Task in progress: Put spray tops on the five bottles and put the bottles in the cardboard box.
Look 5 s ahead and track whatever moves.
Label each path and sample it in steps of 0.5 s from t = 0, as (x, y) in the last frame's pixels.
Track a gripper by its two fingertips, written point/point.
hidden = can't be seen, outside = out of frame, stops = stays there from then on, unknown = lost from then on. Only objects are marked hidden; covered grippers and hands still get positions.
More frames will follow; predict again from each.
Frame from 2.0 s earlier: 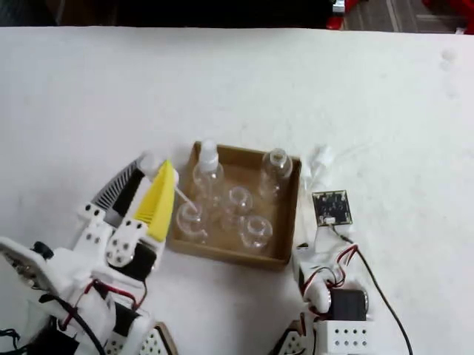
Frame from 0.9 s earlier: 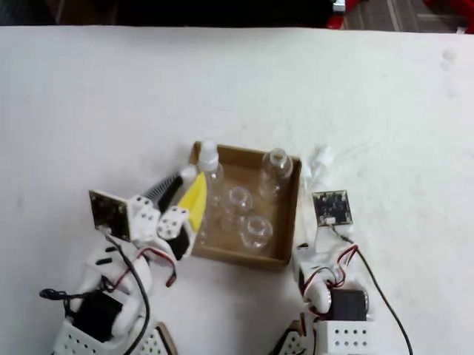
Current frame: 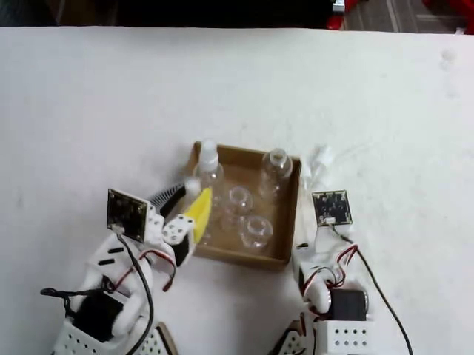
cardboard box: (236, 205) (236, 205) (236, 205) (236, 205) (236, 205) (236, 205) (236, 205) (230, 207) (225, 209) stops
clear bottle with spray top: (209, 177) (209, 177) (209, 177) (209, 177) (209, 177) (209, 177) (209, 177) (201, 180) (193, 184) stops
clear bottle: (194, 223) (195, 224) (195, 224) (195, 224) (195, 224) (195, 224) (195, 224) (190, 229) (186, 234) stops
clear bottle: (236, 209) (236, 209) (236, 209) (236, 209) (236, 209) (236, 209) (236, 209) (231, 211) (225, 214) stops
clear bottle: (275, 175) (275, 175) (275, 175) (275, 175) (275, 175) (275, 175) (275, 175) (266, 174) (258, 173) (254, 173) (254, 173)
white spray top: (194, 197) (194, 202) (193, 204) (193, 204) (193, 204) (193, 204) (193, 204) (188, 210) (183, 216) stops
left gripper: (185, 183)/(211, 187) (168, 183)/(207, 192) (114, 175)/(156, 175) (106, 187)/(141, 177) (113, 205)/(147, 200) (104, 205)/(138, 200) stops
right gripper: (306, 245)/(339, 247) (306, 245)/(339, 247) (306, 245)/(339, 247) (310, 229)/(344, 231) (338, 186)/(375, 192) (340, 170)/(376, 173) (333, 167)/(367, 169) (317, 170)/(351, 169) (301, 173)/(335, 169) (297, 172)/(329, 167) (301, 171)/(330, 166)

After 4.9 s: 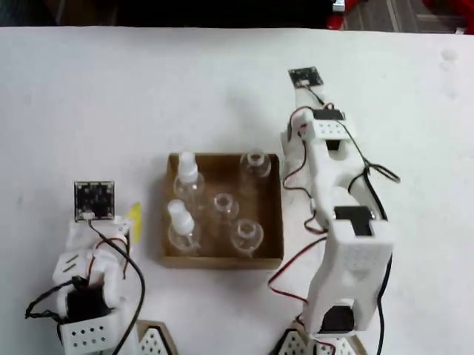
white spray top: hidden hidden hidden hidden hidden (267, 117) (229, 116) (229, 114) (230, 131) (235, 156) (226, 178)
right gripper: (300, 170)/(330, 165) (305, 173)/(330, 169) (313, 170)/(327, 168) (340, 146)/(357, 145) (326, 117)/(345, 114) (255, 90)/(276, 80) (213, 92)/(232, 81) (213, 90)/(233, 80) (214, 110)/(232, 101) (222, 135)/(238, 127) (212, 162)/(226, 152)

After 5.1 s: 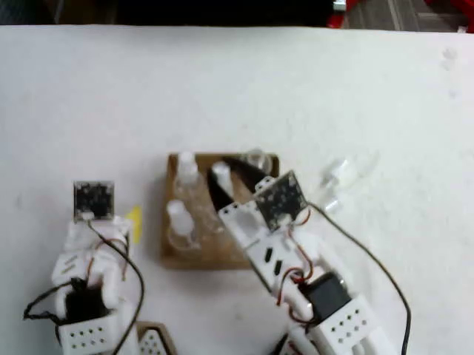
clear bottle: (219, 213) (221, 214) (218, 218) (216, 222) stops
white spray top: (223, 182) (224, 185) (217, 193) (213, 198) stops
right gripper: (210, 168)/(223, 158) (213, 173)/(227, 163) (205, 182)/(218, 171) (199, 188)/(212, 176) (199, 190)/(212, 177) (201, 197)/(218, 178) (259, 154)/(293, 138) (326, 120)/(365, 121) (349, 133)/(383, 141) (355, 148)/(387, 161) (333, 152)/(364, 164)

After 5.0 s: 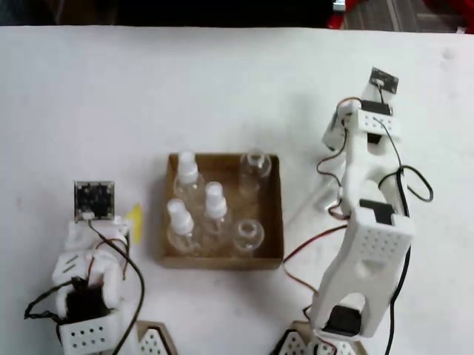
white spray top: (332, 175) (332, 175) (332, 175) (332, 175) (332, 175) (332, 177) (342, 149) (366, 113) (363, 105) (314, 96) (287, 75)
right gripper: (333, 152)/(364, 164) (333, 152)/(364, 164) (330, 158)/(362, 170) (324, 167)/(356, 178) (321, 168)/(352, 182) (324, 170)/(344, 183) (335, 141)/(349, 152) (361, 100)/(376, 111) (359, 88)/(378, 97) (304, 78)/(329, 81) (276, 52)/(299, 50)

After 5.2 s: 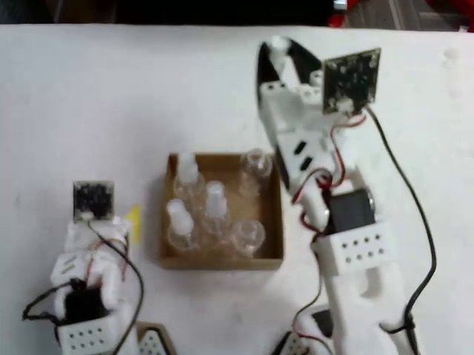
clear bottle: (254, 173) (254, 173) (254, 174) (255, 176) (258, 178) (258, 179) stops
white spray top: (276, 67) (266, 88) (264, 113) (262, 137) (260, 146) (259, 151) (259, 155) (261, 159) (263, 159) (261, 158) (259, 160)
right gripper: (264, 42)/(287, 38) (254, 68)/(274, 64) (253, 94)/(272, 90) (252, 121)/(269, 117) (248, 131)/(266, 126) (247, 137)/(264, 131) (247, 142)/(263, 136) (248, 146)/(265, 138) (251, 143)/(271, 134) (274, 139)/(296, 132) (322, 174)/(351, 166)

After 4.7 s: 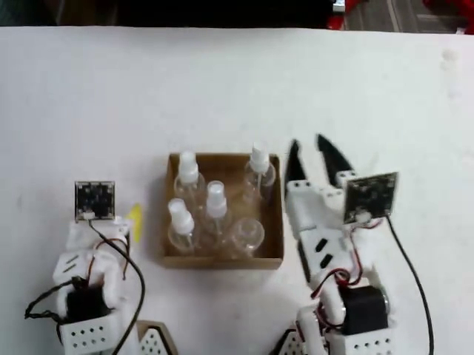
white spray top: hidden (335, 197) (335, 197) (335, 197) (335, 197) (335, 197) (335, 197) hidden hidden hidden (270, 144)
right gripper: (295, 138)/(318, 134) (341, 198)/(373, 187) (342, 220)/(366, 194) (341, 219)/(353, 190) (339, 216)/(348, 189) (338, 212)/(342, 188) (345, 197)/(345, 183) (369, 156)/(378, 149) (394, 116)/(411, 116) (339, 111)/(361, 111) (253, 125)/(278, 123)

